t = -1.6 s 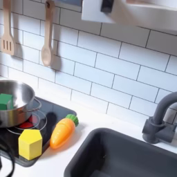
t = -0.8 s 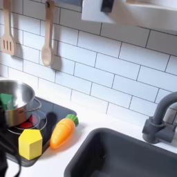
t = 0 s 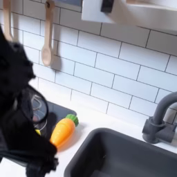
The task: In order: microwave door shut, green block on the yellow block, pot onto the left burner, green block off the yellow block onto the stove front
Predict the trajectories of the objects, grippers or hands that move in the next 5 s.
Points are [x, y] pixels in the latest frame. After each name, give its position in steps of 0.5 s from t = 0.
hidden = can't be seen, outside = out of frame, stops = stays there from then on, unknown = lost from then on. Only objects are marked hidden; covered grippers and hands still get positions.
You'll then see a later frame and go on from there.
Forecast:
gripper: [12, 172] [16, 151] [21, 132] [33, 116] [34, 102] [23, 87] [16, 73] [10, 67] [13, 57] [19, 49] [23, 41]

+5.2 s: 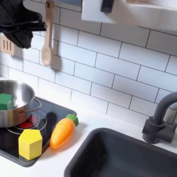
gripper: [24, 38] [26, 23] [25, 11] [23, 8] [22, 6] [21, 9] [28, 4] outside outside outside outside

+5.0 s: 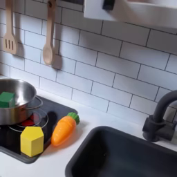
gripper: outside outside outside [40, 11] [37, 21] [34, 37] [17, 44] [9, 53] outside outside outside

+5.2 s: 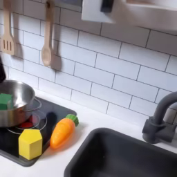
white microwave door: [131, 12] [131, 12] [131, 12] [131, 12] [131, 12] [131, 12] [132, 11] [132, 11] [132, 10] [137, 9] [142, 7]
gripper: outside outside outside [15, 95] [32, 102] [46, 101] [54, 95] [64, 93] [69, 85] [75, 70] [79, 64]

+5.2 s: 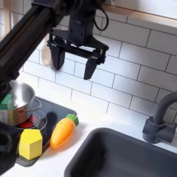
gripper: [78, 65] [76, 64] [58, 59] [25, 64] [29, 64] [27, 55] [17, 61] [11, 77] [16, 77] [11, 72] outside

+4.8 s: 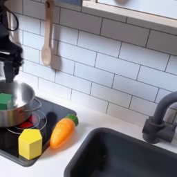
gripper: outside outside outside outside outside outside outside [5, 90] [3, 93] [3, 98] [2, 102]

